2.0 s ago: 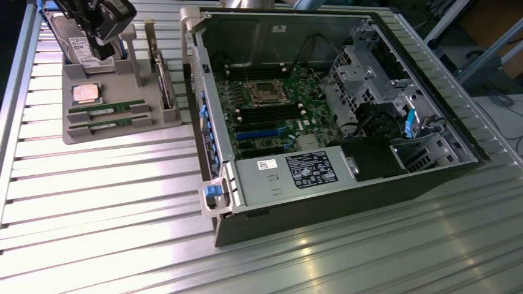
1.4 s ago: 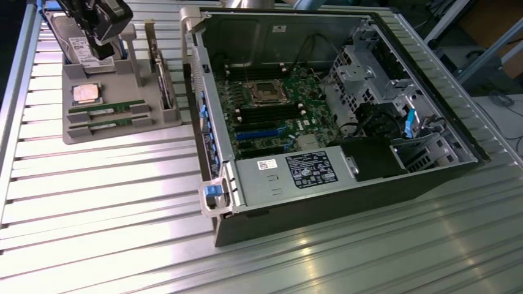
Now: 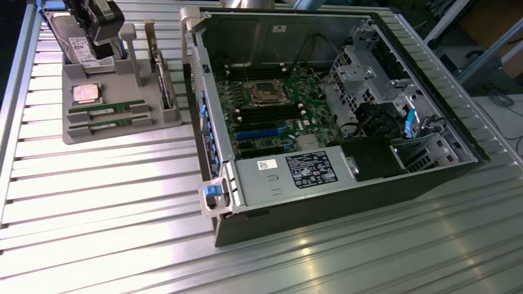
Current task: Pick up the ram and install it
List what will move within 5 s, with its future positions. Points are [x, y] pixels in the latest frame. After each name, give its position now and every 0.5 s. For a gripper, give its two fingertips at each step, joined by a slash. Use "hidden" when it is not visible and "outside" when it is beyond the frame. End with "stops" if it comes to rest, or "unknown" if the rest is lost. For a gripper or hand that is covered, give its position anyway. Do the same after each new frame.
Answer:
black robot gripper: [105, 56]/[104, 55] [104, 56]/[103, 55] [103, 56]/[102, 55] [101, 56]/[102, 55] [100, 56]/[101, 55] [100, 56]/[101, 55] [99, 57]/[101, 55] [98, 61]/[101, 59] [98, 62]/[101, 61] [99, 64]/[101, 63] [100, 68]/[102, 66]

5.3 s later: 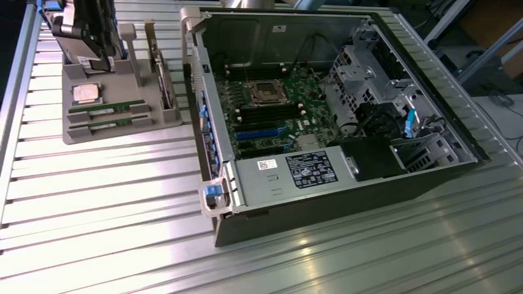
black robot gripper: [101, 69]/[102, 68] [102, 71]/[103, 70] [103, 74]/[104, 72] [104, 76]/[105, 74] [104, 78]/[106, 76] [105, 79]/[107, 77] [106, 81]/[107, 79] [106, 83]/[108, 81] [107, 85]/[109, 83] [108, 87]/[109, 85] [109, 89]/[110, 87]

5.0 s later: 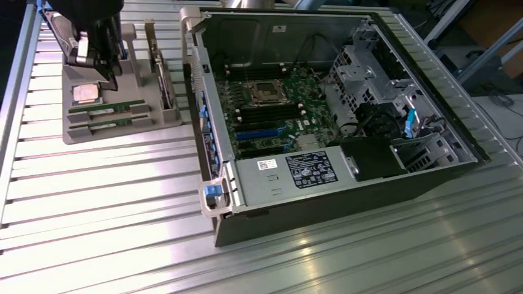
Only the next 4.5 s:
black robot gripper: [109, 89]/[110, 87] [109, 90]/[111, 89] [110, 92]/[112, 90] [111, 94]/[113, 93] [112, 96]/[114, 94] [112, 97]/[114, 96] [113, 99]/[115, 97] [114, 100]/[115, 99] stops

